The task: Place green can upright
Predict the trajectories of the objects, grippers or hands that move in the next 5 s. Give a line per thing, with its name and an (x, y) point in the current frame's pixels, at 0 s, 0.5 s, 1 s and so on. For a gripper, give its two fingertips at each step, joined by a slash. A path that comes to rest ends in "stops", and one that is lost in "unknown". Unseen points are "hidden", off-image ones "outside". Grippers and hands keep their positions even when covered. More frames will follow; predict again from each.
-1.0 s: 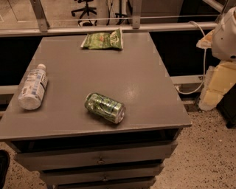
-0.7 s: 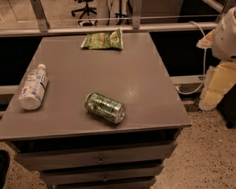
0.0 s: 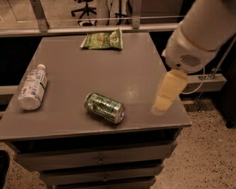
green can: (105, 108) (105, 108) (105, 108) (105, 108) (105, 108) (105, 106) (106, 101) (115, 83) (121, 69) (123, 66) (124, 67)
robot gripper: (157, 112)/(164, 54) (129, 118)/(143, 63) (107, 123)/(124, 72) (93, 124)/(112, 77) (86, 125)/(105, 79) (88, 118)/(100, 90) (90, 110)/(99, 89) (99, 89)/(108, 70) (104, 71)/(112, 56) (109, 67)/(116, 51) (112, 69)/(117, 51)

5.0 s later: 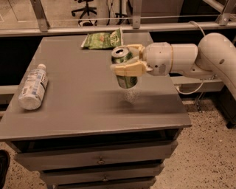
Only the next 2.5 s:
green can: (124, 67) (125, 76) (127, 83) (128, 86) stops
robot gripper: (112, 69)/(117, 51) (114, 78)/(118, 59) (117, 85)/(121, 66) (123, 96)/(125, 65) (132, 106)/(133, 62) (142, 103)/(141, 59)

